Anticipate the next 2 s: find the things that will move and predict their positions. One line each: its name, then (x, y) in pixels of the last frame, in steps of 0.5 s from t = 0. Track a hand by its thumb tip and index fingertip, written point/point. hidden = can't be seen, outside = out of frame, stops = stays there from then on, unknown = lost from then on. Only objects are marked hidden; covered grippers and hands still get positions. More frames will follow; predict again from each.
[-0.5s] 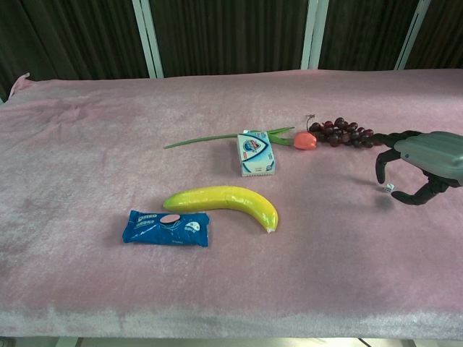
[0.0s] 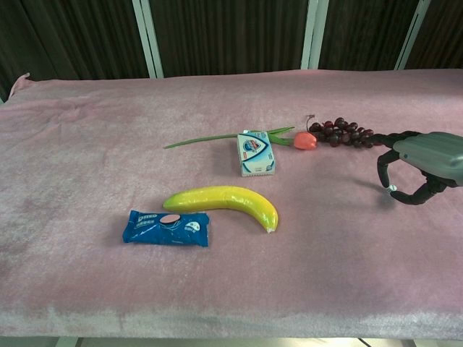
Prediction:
small white die: (392, 189) (392, 184) (335, 155) (258, 188) hidden
robot hand: (392, 193)/(386, 186) (389, 189)/(388, 181) (349, 132)/(326, 99) (359, 119)/(341, 16) outside

